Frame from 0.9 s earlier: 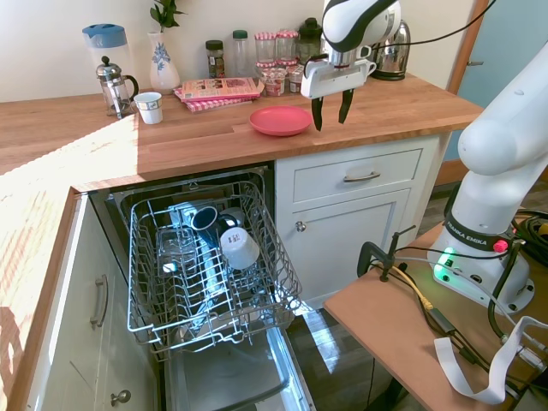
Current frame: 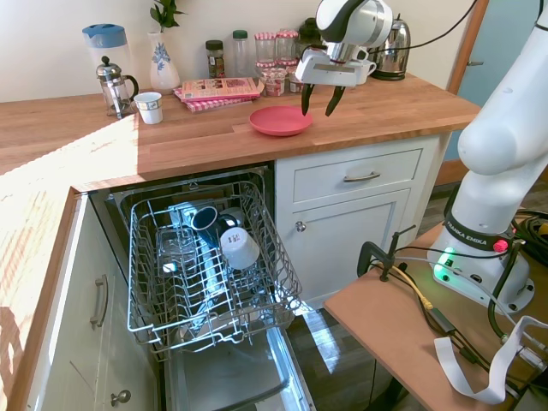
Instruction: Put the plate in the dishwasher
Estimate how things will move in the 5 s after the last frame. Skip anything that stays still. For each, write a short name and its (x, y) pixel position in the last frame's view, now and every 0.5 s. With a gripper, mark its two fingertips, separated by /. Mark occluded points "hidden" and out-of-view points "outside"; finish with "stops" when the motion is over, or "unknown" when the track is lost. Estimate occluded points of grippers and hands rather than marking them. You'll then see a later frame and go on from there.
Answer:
pink plate: (281, 121) (280, 121) (279, 121) (276, 121) (273, 122) (261, 112) (229, 107) (194, 179) (177, 251) (191, 291) (205, 306)
robot gripper: (304, 116)/(327, 116) (299, 118)/(319, 117) (295, 120)/(311, 119) (295, 122)/(306, 120) (297, 122)/(303, 120) (286, 105)/(289, 104) (249, 88)/(251, 85) (205, 148)/(207, 146) (184, 228)/(185, 226) (192, 275)/(193, 272) (199, 301)/(199, 285)

